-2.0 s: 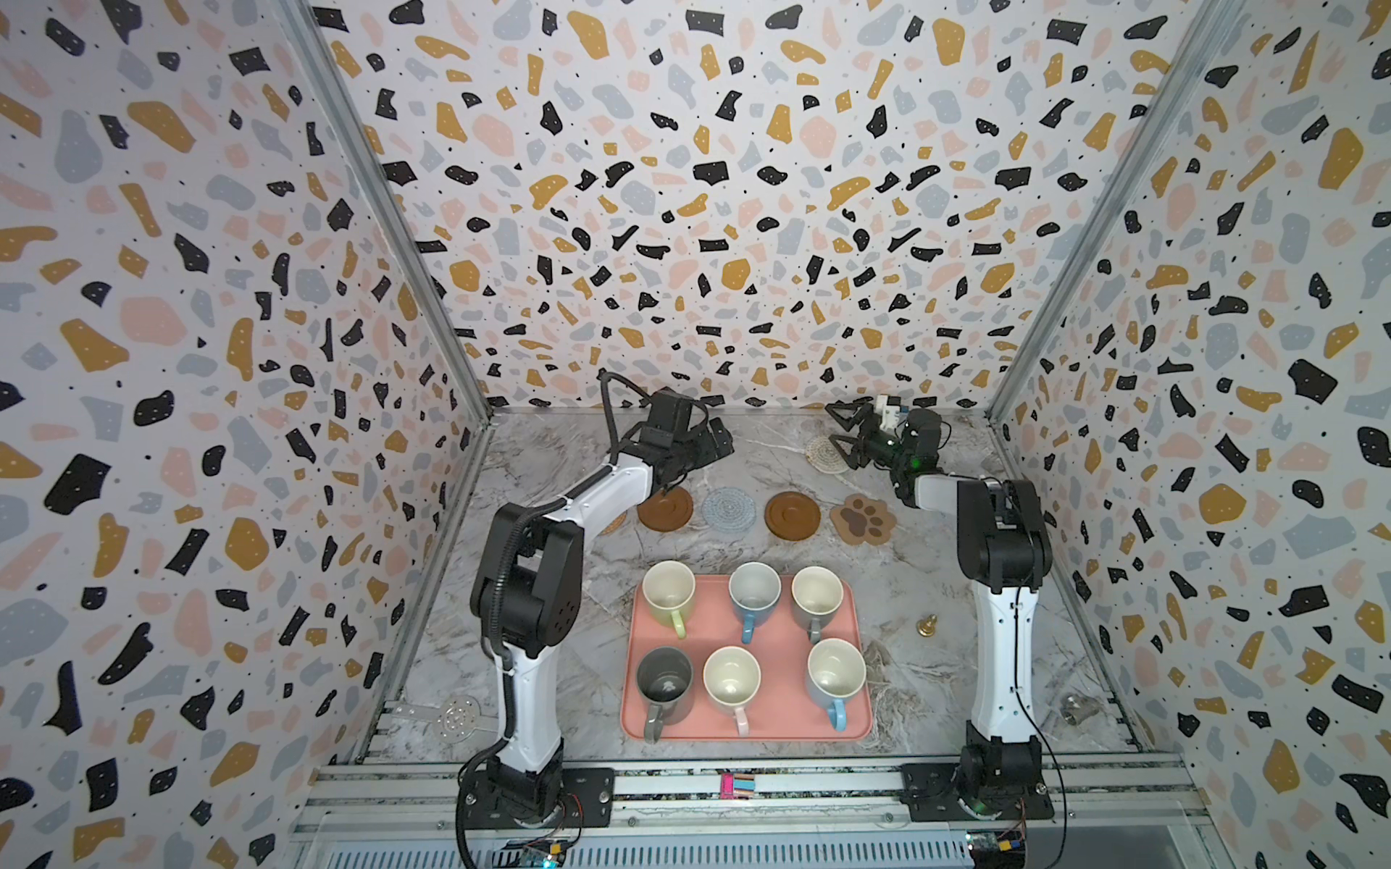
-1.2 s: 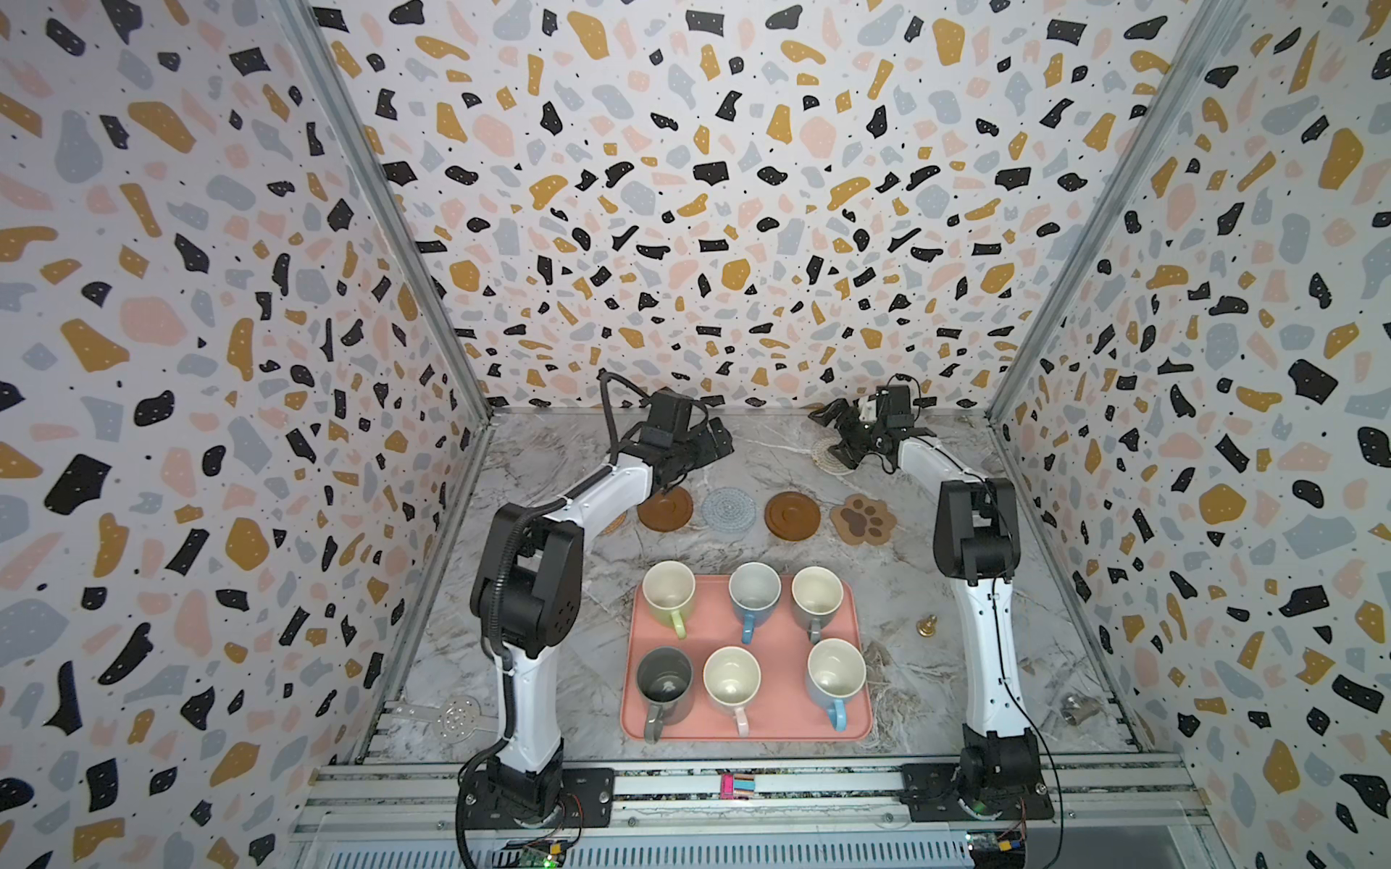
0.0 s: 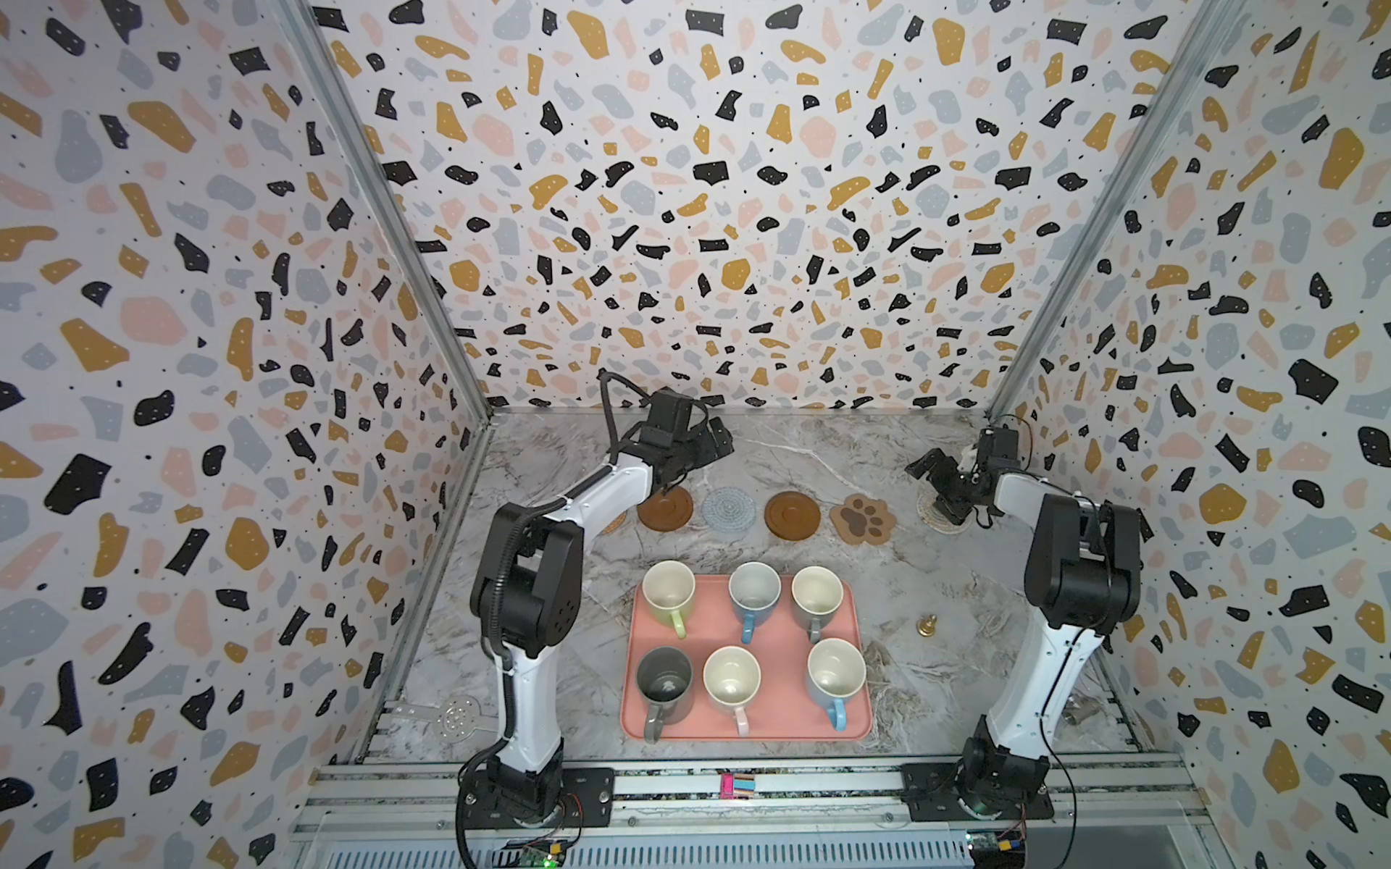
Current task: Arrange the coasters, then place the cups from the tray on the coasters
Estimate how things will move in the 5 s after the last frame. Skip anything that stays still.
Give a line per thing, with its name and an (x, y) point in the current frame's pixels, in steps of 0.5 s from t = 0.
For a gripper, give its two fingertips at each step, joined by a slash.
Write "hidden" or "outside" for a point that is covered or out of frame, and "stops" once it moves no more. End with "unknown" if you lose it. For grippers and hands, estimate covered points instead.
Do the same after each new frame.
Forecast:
robot's left gripper: (692, 458)/(732, 438) (692, 458)/(733, 438) (693, 458)/(733, 439) (693, 459)/(733, 439) (693, 459)/(733, 439) (693, 449)/(734, 429) (697, 446)/(739, 424) (700, 435)/(742, 411) (677, 430)/(726, 414) (642, 467)/(695, 461) (633, 476)/(685, 470)
robot's right gripper: (906, 471)/(931, 505) (891, 480)/(916, 513) (890, 479)/(916, 513) (892, 480)/(918, 514) (893, 480)/(919, 514) (901, 471)/(927, 505) (905, 474)/(929, 502) (892, 468)/(919, 492) (870, 464)/(903, 481) (844, 471)/(884, 485) (843, 479)/(886, 495)

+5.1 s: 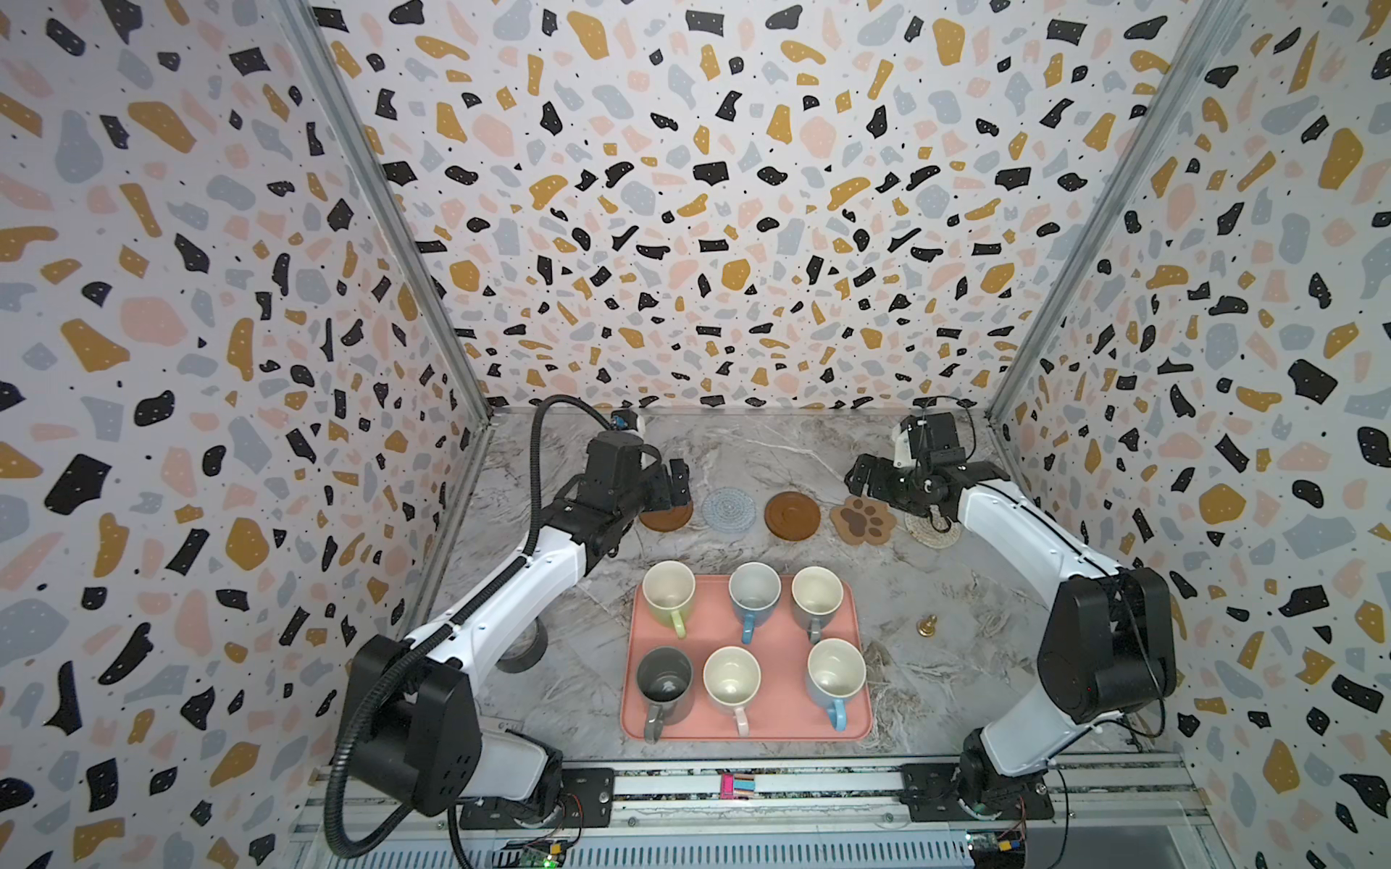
robot's left gripper: (634, 475)/(686, 469) (635, 493)/(685, 479) (614, 503)/(668, 493) (604, 511)/(659, 500) (595, 516)/(650, 503) stops
robot's right gripper: (846, 478)/(889, 495) (859, 476)/(901, 499) (850, 480)/(893, 502) (845, 485)/(893, 501) (827, 521)/(878, 526) (817, 561)/(870, 556) (811, 597)/(864, 589) (809, 620)/(860, 611) (803, 621)/(852, 613) (813, 614)/(859, 607) (819, 614)/(850, 609)

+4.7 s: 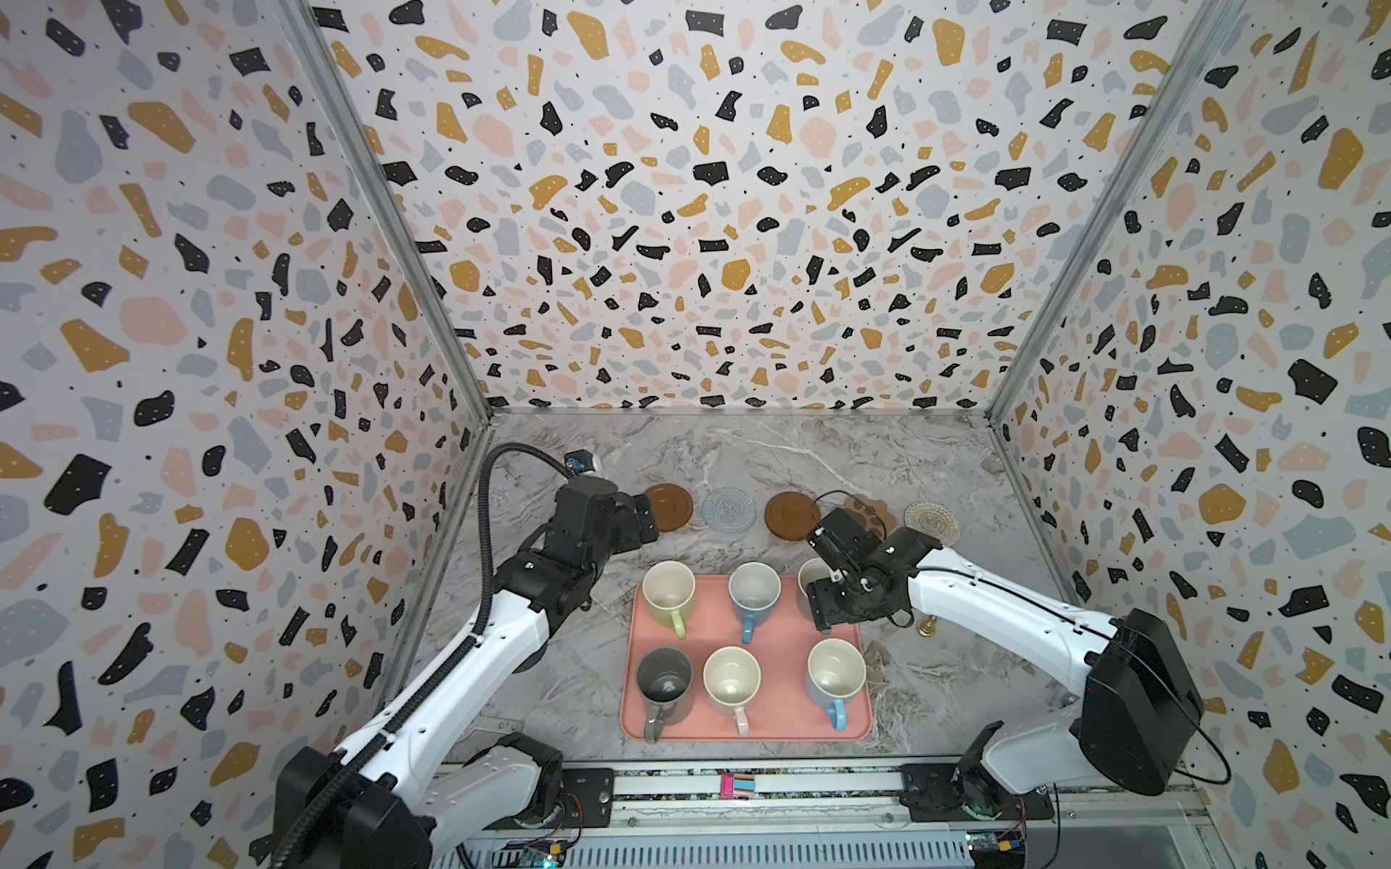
grey cup with cream interior: (819, 589) (822, 584) (824, 582) (824, 582) (826, 578) (836, 557) (846, 536) (866, 521) (893, 507) (921, 499) (932, 497)
robot's right gripper: (816, 613)/(856, 607) (822, 617)/(849, 612) (826, 616)/(845, 612) (829, 614)/(837, 612) (829, 612)/(836, 610) (829, 595)/(836, 594) (843, 570)/(851, 569) (864, 557)/(872, 556) (896, 538)/(903, 537) (923, 531)/(929, 530) (948, 521)/(955, 521)

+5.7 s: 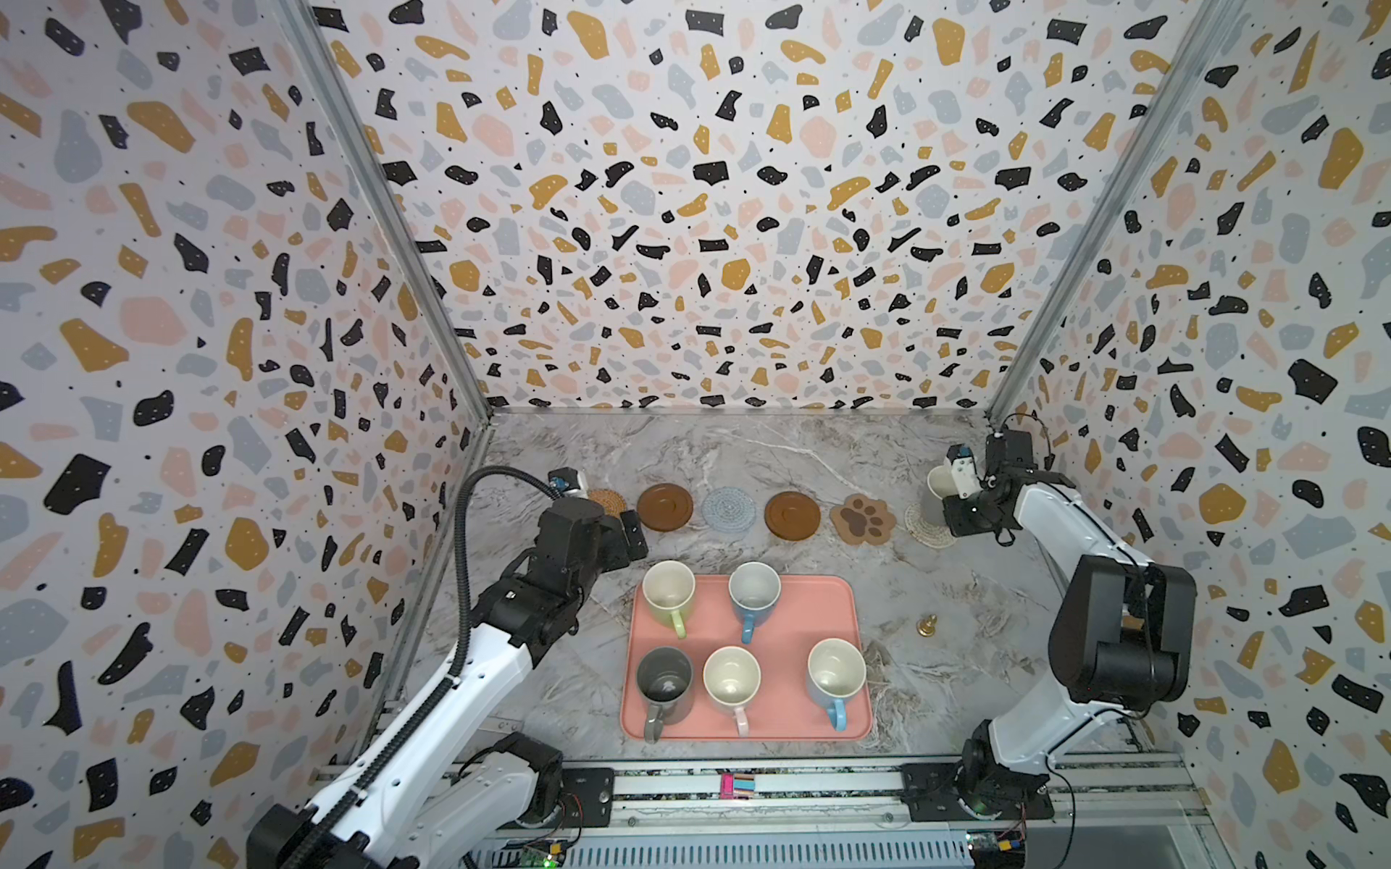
robot's right gripper: (949, 520)/(955, 519) (947, 526)/(953, 525) (947, 527)/(953, 526) (948, 527)/(954, 526) (946, 525)/(958, 523) (941, 525)/(963, 522) (944, 513)/(977, 509) (938, 481)/(979, 479) (886, 470)/(926, 469) (839, 486)/(879, 483) (800, 517)/(839, 514)

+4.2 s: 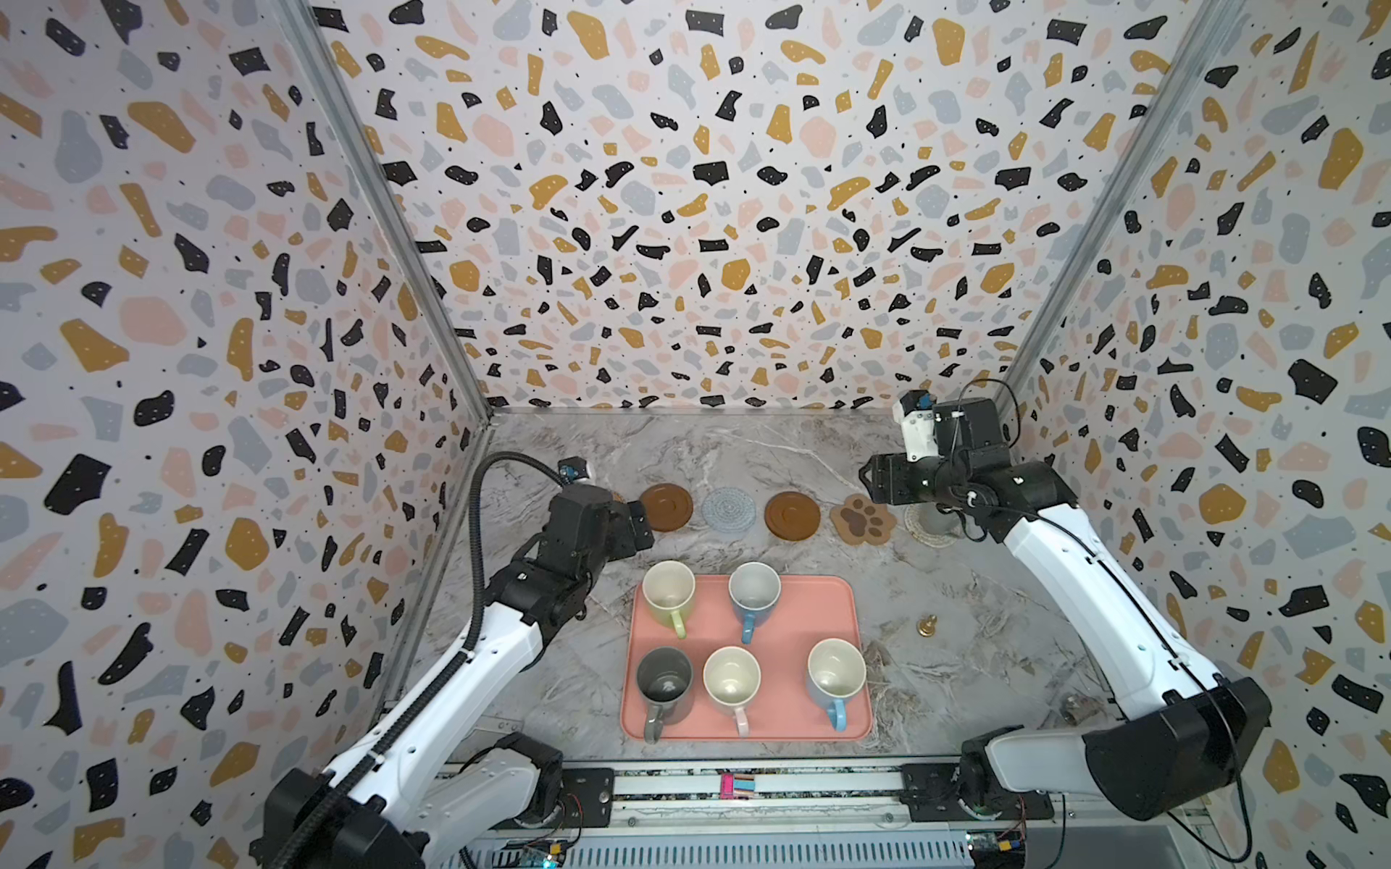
robot's right gripper: (859, 474)/(899, 471) (824, 497)/(864, 494) (787, 527)/(826, 525) (782, 555)/(821, 557) (763, 580)/(802, 584) (745, 602)/(784, 603) (731, 616)/(770, 615) (736, 621)/(775, 618) (751, 616)/(788, 612) stops

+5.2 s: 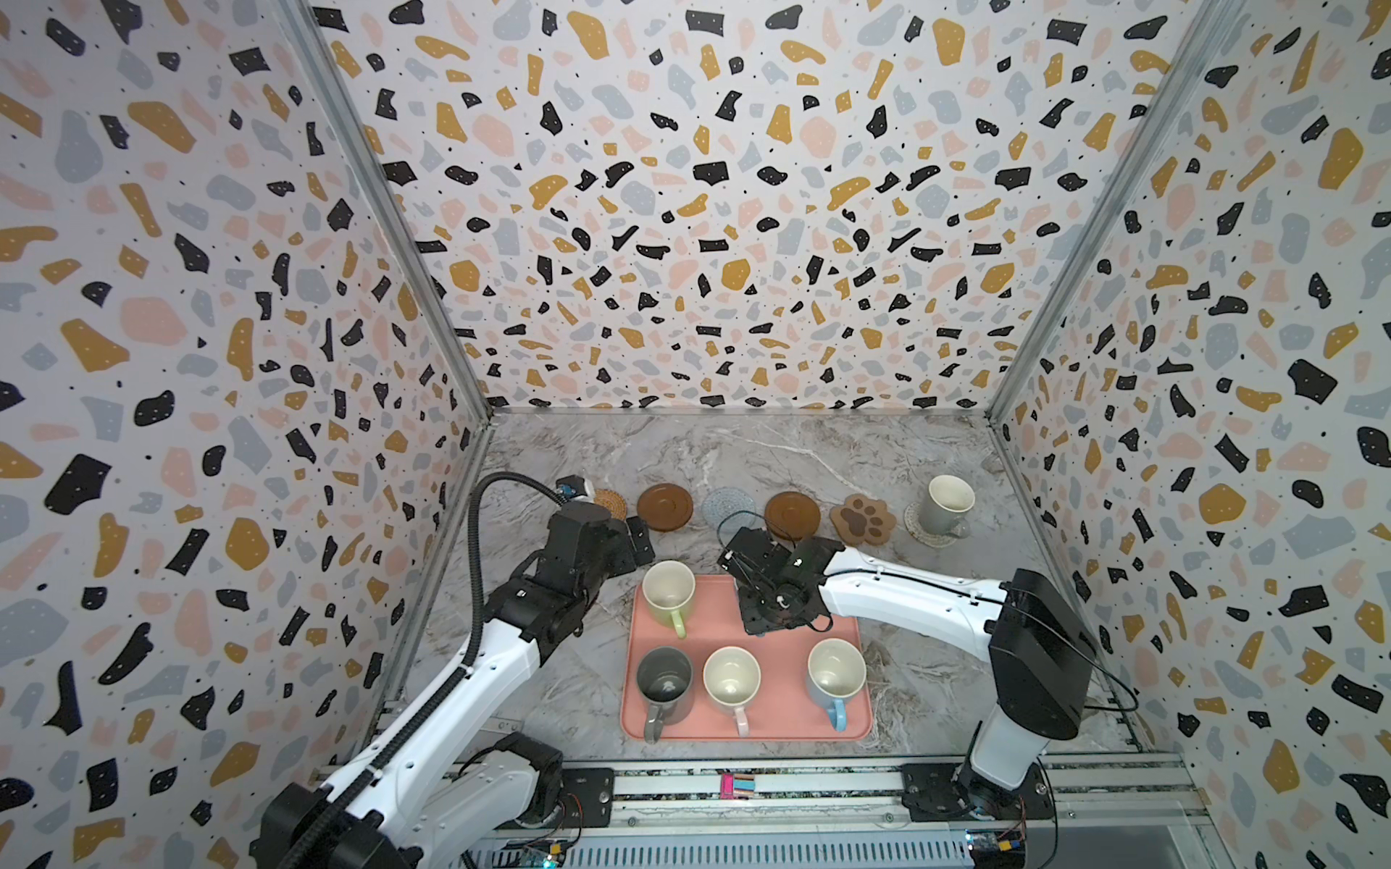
robot's right gripper: (752, 617)/(777, 614) (758, 615)/(779, 612) (760, 613)/(778, 610) (764, 612)/(776, 610) (765, 610)/(774, 609) (765, 610)/(773, 608) (765, 609)/(773, 608) (765, 607)/(773, 606) (765, 602)/(773, 601) (769, 604)/(777, 603) (774, 586)/(782, 585)

